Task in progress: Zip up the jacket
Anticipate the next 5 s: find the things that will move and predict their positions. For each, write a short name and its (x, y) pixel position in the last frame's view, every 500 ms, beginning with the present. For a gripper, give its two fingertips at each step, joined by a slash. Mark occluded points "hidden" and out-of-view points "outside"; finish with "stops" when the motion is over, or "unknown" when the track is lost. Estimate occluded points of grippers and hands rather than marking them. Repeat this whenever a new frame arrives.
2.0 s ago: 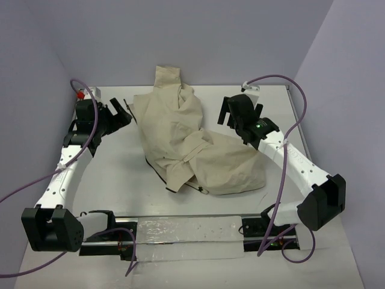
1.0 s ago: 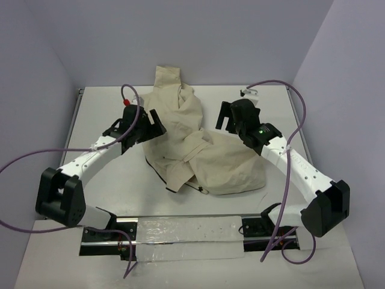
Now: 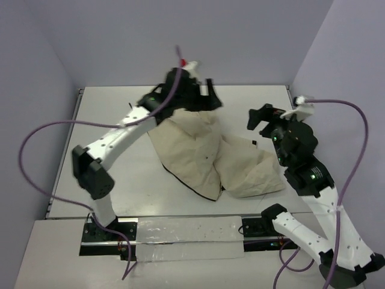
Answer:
beige jacket with black lining: (205, 144) (205, 144) (205, 144) (205, 144) (205, 144) (202, 138) (198, 129) (203, 137) (207, 145) stops
robot's left gripper: (202, 105)/(220, 104) (136, 123)/(148, 114) (138, 123)/(150, 114) (140, 122)/(153, 114) (147, 118)/(147, 118) (144, 108)/(144, 108) (111, 16)/(111, 16) (181, 72)/(182, 71) (155, 93)/(171, 86) (115, 151)/(128, 138) (126, 156)/(135, 145)
robot's right gripper: (249, 109)/(272, 114) (191, 142)/(211, 136) (199, 143)/(220, 142) (205, 143)/(227, 142) (209, 143)/(231, 143) (216, 134)/(216, 134) (241, 101)/(241, 101) (259, 137)/(274, 144) (240, 118)/(260, 125) (190, 123)/(210, 119) (187, 140)/(204, 135)

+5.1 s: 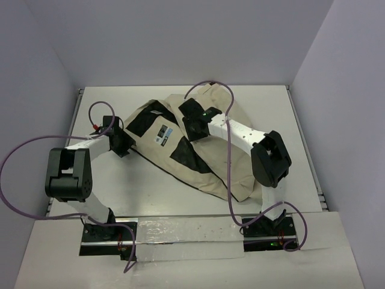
beige jacket with black lining: (207, 145) (207, 144) (207, 143) (207, 144) (208, 144) (208, 144) (208, 144) (198, 133) (167, 95) (170, 119) (180, 164)
robot's left gripper: (128, 152)/(135, 144) (126, 139)/(126, 139) (101, 89)/(101, 89) (107, 137)/(118, 123) (122, 142)/(129, 127) (125, 134)/(129, 122) (135, 127)/(135, 126) (120, 92)/(120, 92) (54, 14)/(54, 14) (137, 83)/(137, 83) (144, 125)/(144, 125)
robot's right gripper: (192, 140)/(199, 137) (196, 134)/(196, 134) (201, 122)/(201, 122) (205, 125)/(205, 125) (204, 126)/(204, 126) (205, 126)/(205, 126) (204, 126)/(204, 126) (215, 108)/(215, 108) (267, 75)/(267, 75) (245, 123)/(245, 123) (227, 124)/(244, 124)

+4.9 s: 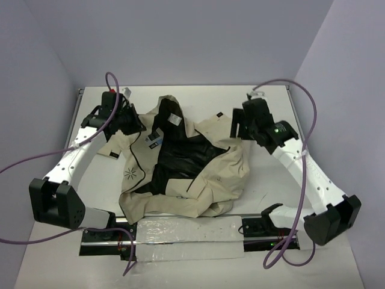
robot's left gripper: (145, 128)/(145, 128) (143, 123)/(143, 123) (141, 126)/(141, 126) (145, 127)/(145, 127) (145, 127)/(145, 127) (142, 127)/(142, 127) (142, 127)/(142, 127) (141, 126)/(141, 126) (141, 127)/(141, 127) (137, 132)/(137, 132) (151, 136)/(151, 136)
robot's right gripper: (232, 132)/(249, 133) (203, 135)/(220, 127) (220, 120)/(220, 120) (210, 117)/(228, 114) (219, 125)/(219, 125) (257, 107)/(257, 107) (218, 95)/(237, 99) (184, 126)/(196, 123) (184, 118)/(192, 117) (193, 103)/(193, 103) (195, 97)/(209, 98)

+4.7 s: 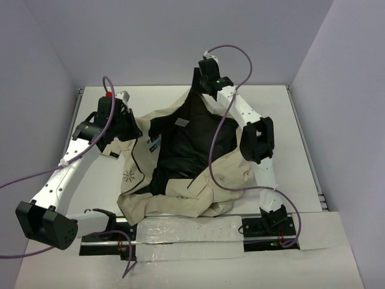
robot's left gripper: (142, 134)/(142, 134) (167, 139)/(167, 139) (192, 141)/(212, 145) (163, 134)/(183, 130) (142, 184)/(161, 177) (144, 195)/(161, 187) (146, 191)/(161, 184) (151, 174)/(151, 174) (152, 156)/(152, 156) (152, 156)/(152, 156) (150, 159)/(150, 159)
robot's right gripper: (192, 89)/(202, 90) (204, 110)/(219, 112) (237, 115)/(253, 121) (201, 133)/(217, 132) (210, 158)/(226, 161) (209, 166)/(223, 171) (205, 153)/(217, 161) (203, 150)/(215, 156) (199, 146)/(211, 154) (188, 155)/(199, 165) (189, 145)/(199, 156)

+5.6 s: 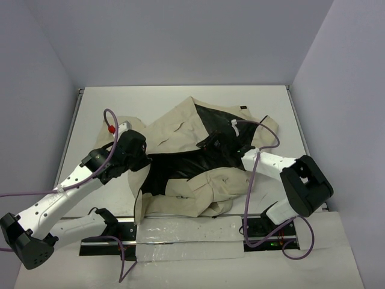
robot's left gripper: (149, 160)/(149, 160) (149, 182)/(161, 177) (144, 144)/(158, 135) (175, 125)/(188, 119) (190, 124)/(190, 124) (178, 124)/(178, 124) (179, 122)/(179, 122) (180, 121)/(180, 121) (179, 121)/(179, 121) stops
robot's right gripper: (198, 144)/(201, 148) (182, 118)/(182, 118) (186, 138)/(186, 138) (187, 140)/(187, 140) (187, 140)/(187, 140) (189, 138)/(200, 135) (193, 126)/(200, 131) (184, 124)/(187, 131) (187, 120)/(184, 131) (188, 123)/(185, 133) (188, 126)/(186, 132)

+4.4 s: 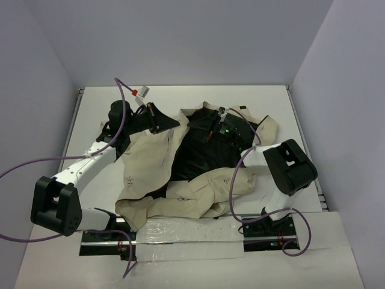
robot's left gripper: (179, 123)/(179, 123) (179, 123)/(179, 123) (179, 126)/(179, 126) (175, 130)/(181, 124) (174, 120)/(182, 117) (187, 128)/(190, 127) (191, 127)/(191, 127) (189, 127)/(189, 127) (185, 131)/(185, 131) (184, 135)/(184, 135) (184, 135)/(184, 135)
robot's right gripper: (188, 124)/(185, 133) (188, 124)/(186, 132) (189, 126)/(188, 129) (189, 129)/(189, 130) (186, 133)/(186, 134) (186, 134)/(186, 134) (186, 134)/(186, 135) (187, 133)/(192, 132) (206, 133)/(216, 133) (193, 130)/(200, 133) (187, 133)/(191, 135)

